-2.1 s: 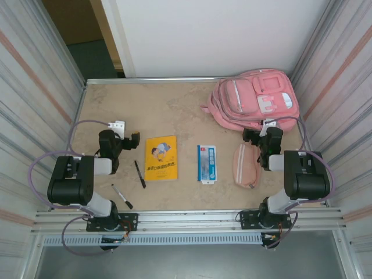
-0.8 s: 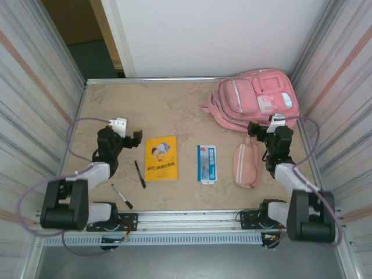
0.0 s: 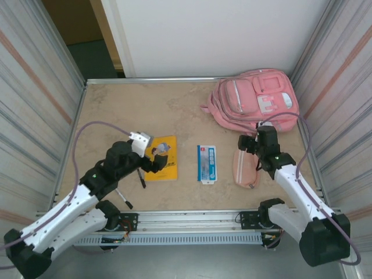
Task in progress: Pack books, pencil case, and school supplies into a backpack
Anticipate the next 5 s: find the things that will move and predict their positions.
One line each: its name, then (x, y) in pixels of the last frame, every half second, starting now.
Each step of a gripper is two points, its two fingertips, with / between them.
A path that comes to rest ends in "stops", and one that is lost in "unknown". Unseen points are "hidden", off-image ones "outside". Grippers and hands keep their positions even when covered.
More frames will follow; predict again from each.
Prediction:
pink backpack: (253, 100) (253, 100) (253, 100) (248, 101) (227, 105) (218, 109) (209, 113) (205, 114) (206, 113) stops
robot's left gripper: (149, 142)/(167, 153) (144, 156)/(162, 163) (148, 163)/(165, 167) (153, 165)/(169, 167) (161, 149)/(174, 144) (164, 136)/(175, 128) (170, 131)/(171, 129) (174, 128)/(175, 128) (175, 121)/(176, 121) (178, 114)/(178, 113) (178, 111)/(179, 110)
robot's right gripper: (245, 136)/(264, 139) (229, 114)/(247, 115) (225, 100)/(239, 100) (227, 102)/(228, 102) (208, 102)/(208, 101) (200, 106)/(200, 106) (199, 107)/(199, 107) (198, 110)/(206, 107) (231, 141)/(241, 143) (232, 142)/(236, 144) (231, 138)/(236, 141)

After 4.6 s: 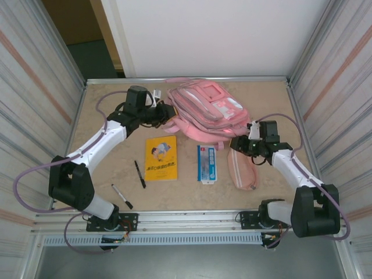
robot's left gripper: (178, 114)/(178, 113) (179, 110)/(179, 109) (180, 106)/(181, 105) (180, 106)/(181, 105) (179, 110)/(180, 109) (179, 115)/(179, 114) (166, 133)/(172, 127) (177, 144)/(186, 142) (192, 151)/(199, 152) (187, 150)/(193, 150) (185, 151)/(192, 151)
robot's right gripper: (231, 142)/(236, 144) (231, 138)/(236, 140) (229, 136)/(234, 137) (230, 137)/(230, 137) (232, 136)/(232, 137) (207, 139)/(207, 139) (198, 147)/(200, 147) (204, 141)/(213, 142) (213, 141)/(222, 142) (205, 145)/(210, 137) (207, 144)/(207, 143)

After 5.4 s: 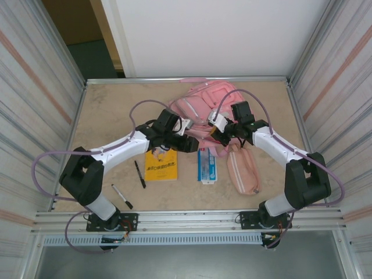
robot's left gripper: (193, 146)/(199, 148) (199, 143)/(206, 146) (197, 141)/(201, 142) (190, 142)/(191, 142) (179, 142)/(180, 142) (188, 146)/(188, 146) (180, 143)/(181, 143) (181, 143)/(181, 143) (188, 141)/(193, 141) (199, 145)/(208, 148) (196, 144)/(206, 152)
robot's right gripper: (211, 131)/(211, 131) (207, 132)/(207, 132) (206, 132)/(206, 132) (207, 134)/(207, 134) (207, 139)/(207, 136) (195, 147)/(197, 138) (192, 140)/(192, 140) (211, 131)/(211, 130) (211, 136)/(212, 132) (227, 123)/(239, 118) (253, 127)/(268, 134)

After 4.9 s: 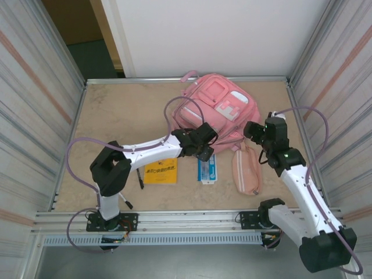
robot's left gripper: (197, 145)/(208, 152) (201, 142)/(207, 150) (204, 144)/(204, 144) (196, 137)/(201, 139) (173, 137)/(181, 136) (176, 142)/(185, 140) (180, 144)/(188, 142) (185, 147)/(191, 145) (203, 152)/(205, 151) (195, 147)/(199, 148) (199, 144)/(206, 158)
robot's right gripper: (252, 123)/(268, 130) (253, 130)/(266, 136) (249, 131)/(260, 135) (229, 142)/(240, 146) (208, 142)/(213, 148) (205, 137)/(208, 142) (205, 139)/(207, 141) (206, 139)/(206, 139) (209, 132)/(209, 132) (211, 135)/(211, 135) (206, 139)/(206, 139)

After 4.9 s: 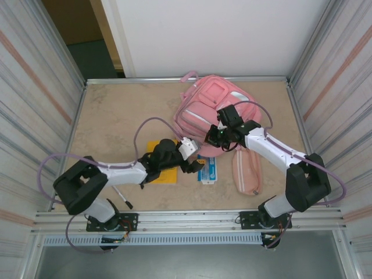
pink backpack: (217, 115) (217, 116) (217, 116) (218, 117) (218, 117) (208, 113) (195, 110) (196, 110) stops
robot's left gripper: (198, 146)/(206, 160) (204, 138)/(208, 144) (206, 142)/(206, 142) (209, 143)/(209, 143) (206, 141)/(207, 141) (185, 130)/(185, 130) (202, 137)/(202, 137) (213, 135)/(213, 135) (212, 137)/(212, 137) (204, 137)/(205, 137) (203, 137)/(203, 137)
robot's right gripper: (206, 139)/(206, 139) (204, 139)/(204, 139) (202, 135)/(211, 142) (209, 138)/(216, 152) (215, 143)/(215, 144) (215, 133)/(215, 133) (221, 129)/(226, 136) (220, 136)/(229, 153) (215, 141)/(217, 146) (222, 144)/(222, 144) (224, 139)/(229, 151)

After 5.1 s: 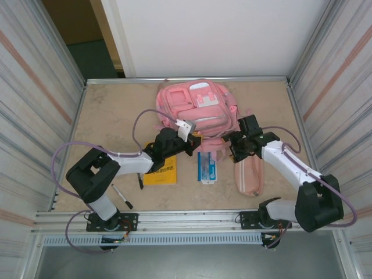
pink backpack: (197, 113) (197, 113) (196, 114) (196, 115) (197, 115) (197, 114) (200, 114) (203, 115) (201, 115) (201, 120) (201, 120)
robot's left gripper: (204, 136)/(204, 136) (207, 136)/(208, 136) (200, 138)/(200, 138) (192, 137)/(192, 137) (203, 137)/(203, 137) (196, 137)/(196, 138) (176, 126)/(177, 126) (174, 121)/(174, 121) (166, 119)/(168, 120) (168, 118)/(176, 122) (203, 132)/(206, 145)
robot's right gripper: (224, 139)/(230, 153) (215, 136)/(220, 149) (217, 142)/(218, 144) (221, 137)/(224, 146) (211, 135)/(217, 150) (208, 139)/(208, 140) (220, 138)/(220, 138) (215, 141)/(216, 141) (214, 139)/(214, 139) (211, 141)/(216, 153) (250, 135)/(259, 148)

